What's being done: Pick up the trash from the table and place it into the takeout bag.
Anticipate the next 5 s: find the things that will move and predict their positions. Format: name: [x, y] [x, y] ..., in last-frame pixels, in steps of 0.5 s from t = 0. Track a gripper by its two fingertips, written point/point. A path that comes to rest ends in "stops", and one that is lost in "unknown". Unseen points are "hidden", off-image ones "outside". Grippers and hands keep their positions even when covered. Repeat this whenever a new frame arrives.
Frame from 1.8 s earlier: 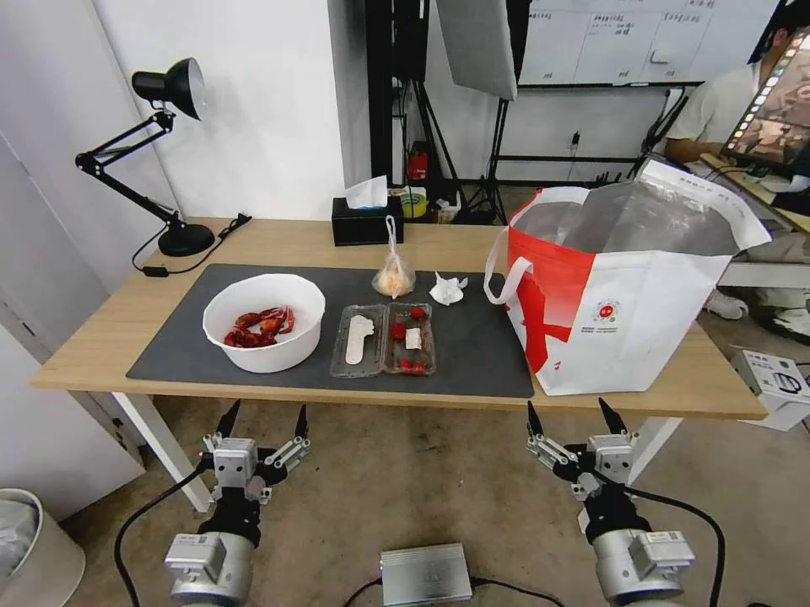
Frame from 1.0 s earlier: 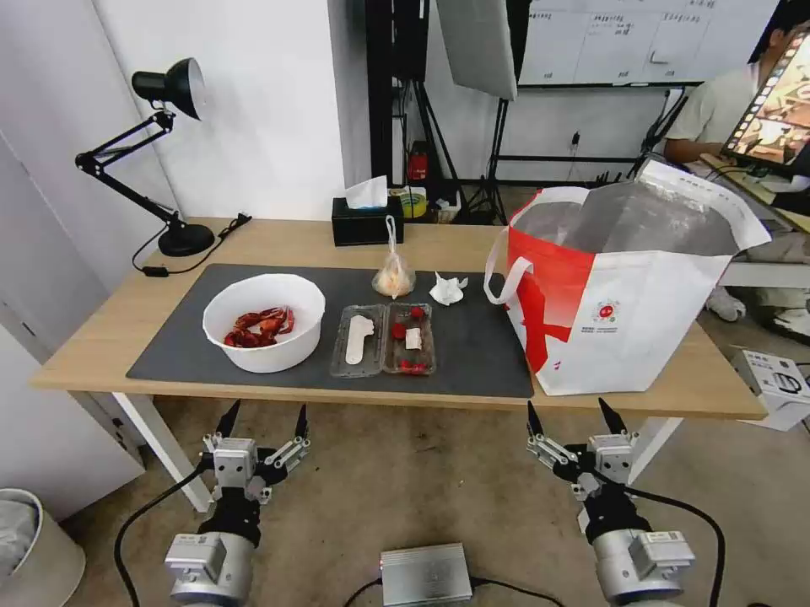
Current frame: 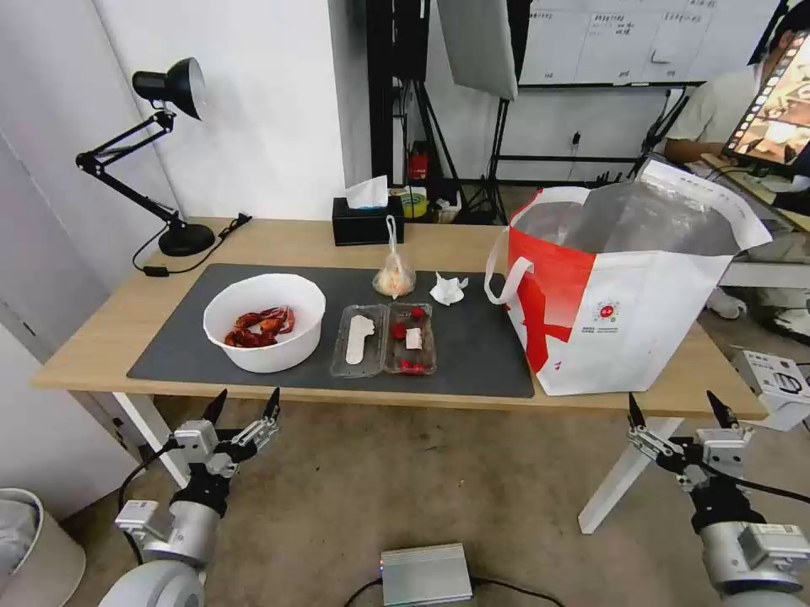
clear plastic clamshell box: [383, 340] [383, 340] [383, 340] [383, 340] [383, 340] [383, 340] [383, 339] [383, 339] [389, 333] [399, 331] [408, 335]
robot's left gripper: [223, 394]/[277, 391] [266, 375]/[316, 372] [309, 377]/[346, 350] [342, 375]/[369, 334] [356, 380]/[378, 336] [361, 384]/[385, 342] [356, 381]/[381, 342] [349, 376]/[374, 339] [357, 353]/[387, 322] [365, 339]/[407, 325] [369, 325]/[418, 338]
robot's right gripper: [710, 397]/[632, 398] [709, 394]/[631, 395] [704, 395]/[627, 397] [704, 400]/[626, 402] [703, 407]/[626, 408] [705, 412]/[629, 412] [705, 415]/[629, 415] [703, 420]/[628, 419] [697, 419]/[624, 419] [683, 416]/[612, 416] [676, 417]/[606, 416]

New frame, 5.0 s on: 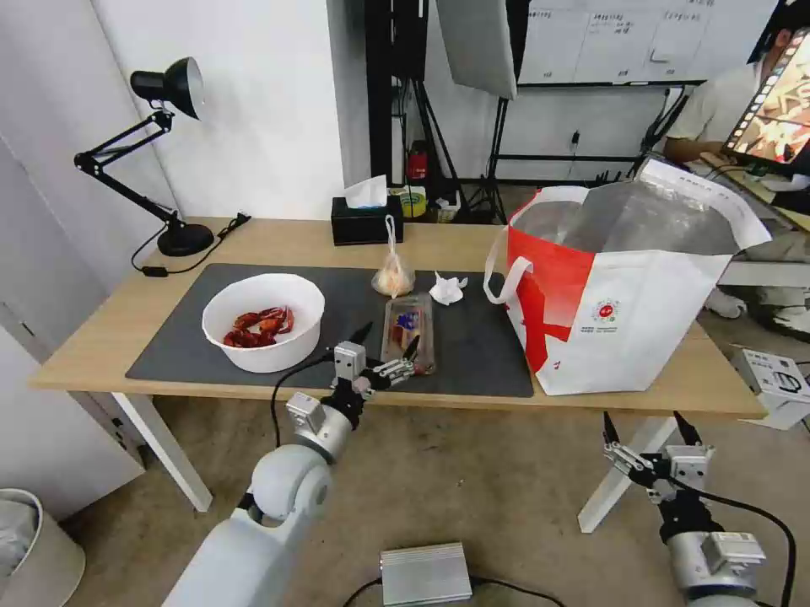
robot's left gripper: [369, 325]/[418, 338] [371, 322]/[395, 337] [400, 329]/[400, 330] [402, 340]/[402, 340] [407, 344]/[407, 344] [410, 352]/[410, 353] [411, 353]/[412, 353] [412, 354]/[413, 355] [408, 356]/[408, 356] [410, 360]/[410, 360] [383, 334]/[401, 350]
robot's right gripper: [676, 417]/[606, 416] [615, 404]/[559, 402] [563, 391]/[518, 380] [526, 375]/[490, 358] [500, 355]/[468, 336] [479, 338]/[451, 314] [454, 337]/[426, 312] [437, 340]/[410, 314] [429, 344]/[407, 324] [422, 340]/[416, 335] [426, 329]/[426, 329]

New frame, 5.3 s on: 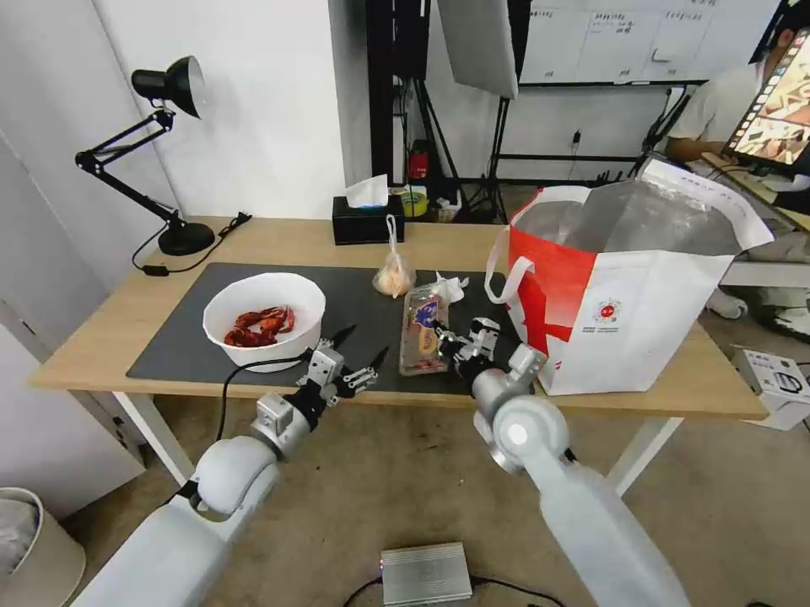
clear plastic clamshell box: [424, 330] [438, 325] [467, 293] [574, 206] [664, 135] [678, 143] [656, 191] [637, 203] [613, 220] hidden hidden
robot's left gripper: [352, 327]/[388, 350] [317, 343]/[366, 364] [285, 359]/[337, 375] [277, 355]/[330, 369] [276, 356]/[328, 371] [275, 354]/[327, 369] [277, 359]/[330, 374] [283, 368]/[335, 383] [284, 370]/[335, 385] [285, 370]/[336, 386] [272, 366]/[324, 380]
robot's right gripper: [435, 325]/[434, 324] [448, 320]/[447, 320] [475, 299]/[474, 299] [592, 199]/[592, 199] [689, 135]/[688, 135] [702, 134]/[701, 133] [675, 184]/[675, 183] [665, 195]/[665, 195] [655, 207]/[655, 193] [654, 217]/[652, 170] [635, 174]/[608, 142]

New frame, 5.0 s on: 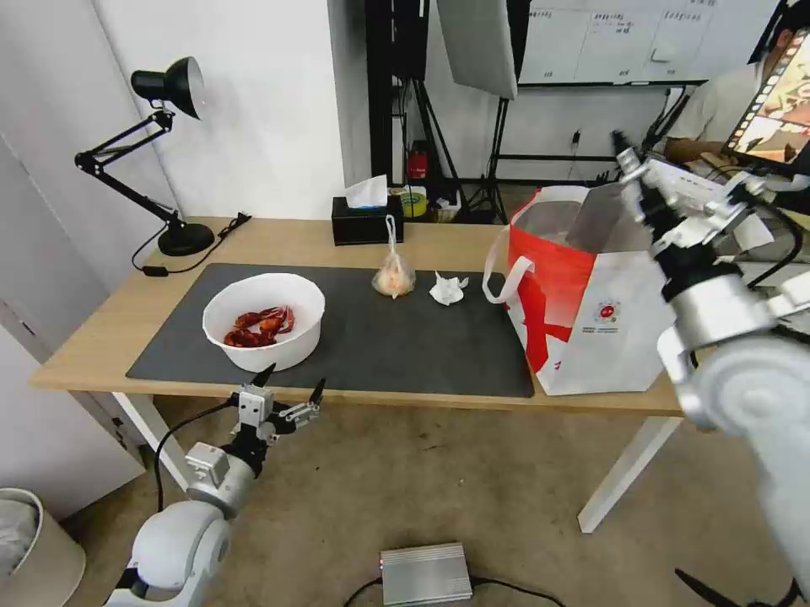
robot's left gripper: [272, 366]/[324, 380] [262, 366]/[316, 377] [248, 371]/[304, 378] [240, 376]/[297, 382] [227, 381]/[285, 386] [229, 385]/[286, 390] [229, 387]/[286, 392] [233, 388]/[289, 392] [228, 391]/[284, 394] [218, 390]/[274, 391] [215, 393]/[270, 393]
robot's right gripper: [635, 174]/[608, 142] [594, 264]/[539, 261] [567, 335]/[509, 338] [534, 373]/[478, 378] [524, 384]/[469, 390] [520, 383]/[465, 391] [486, 357]/[435, 368] [463, 332]/[416, 338] [450, 304]/[405, 308] [449, 265]/[404, 267] [459, 270]/[415, 267]

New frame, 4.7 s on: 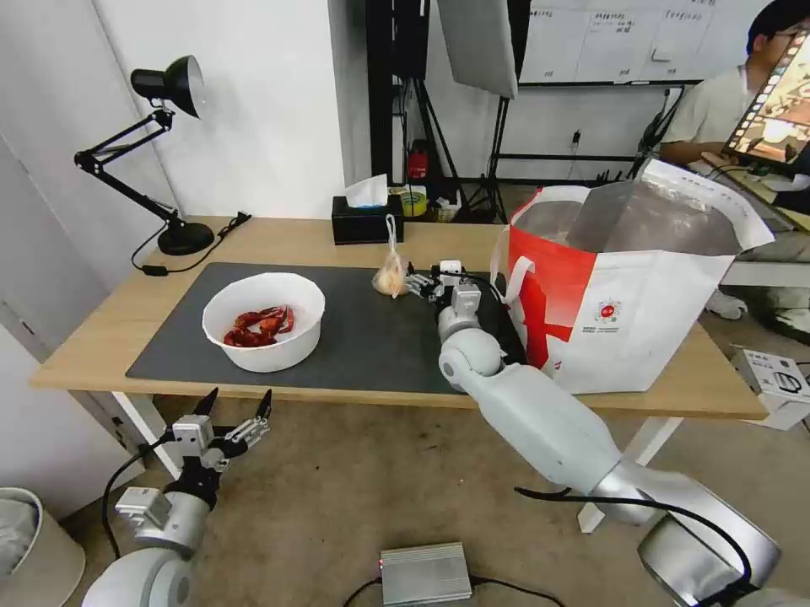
crumpled white tissue: hidden hidden hidden hidden [437, 286] [435, 281] [433, 276] [427, 288] [429, 300] [479, 284] [555, 218]
robot's right gripper: [455, 264]/[410, 264] [462, 276]/[419, 272] [461, 278]/[419, 274] [454, 282]/[419, 278] [443, 284]/[432, 283] [439, 284]/[439, 284] [436, 273]/[435, 273] [413, 273]/[413, 273] [424, 297]/[424, 297] [472, 279]/[472, 279] [561, 202]/[561, 202]

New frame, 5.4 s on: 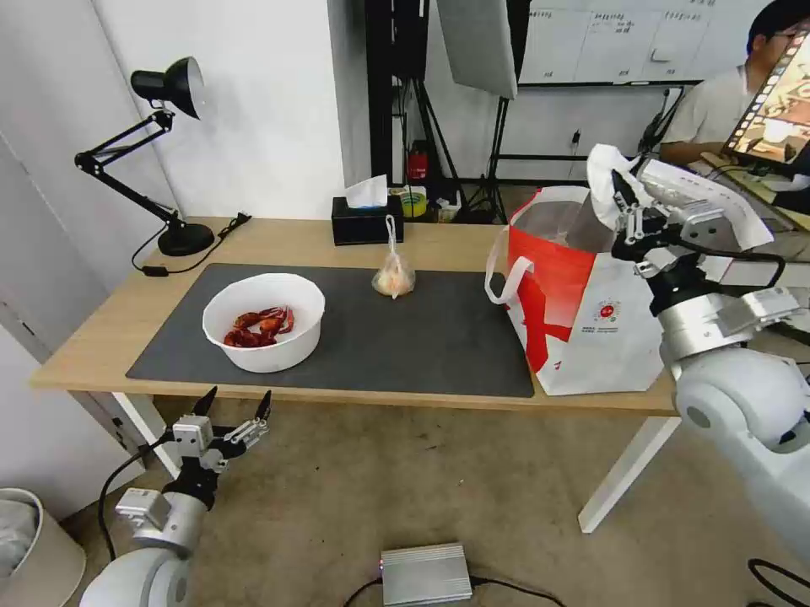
crumpled white tissue: [615, 185] [634, 193] [649, 203] [646, 218] [644, 228] hidden hidden hidden hidden hidden hidden
robot's right gripper: [622, 176]/[621, 176] [640, 176]/[640, 176] [653, 199]/[653, 199] [657, 204]/[652, 203] [674, 216]/[635, 204] [678, 180]/[618, 168] [628, 151]/[562, 164] [568, 289]/[507, 306] [564, 367]/[505, 370] [550, 406]/[489, 410] [548, 402]/[485, 406]

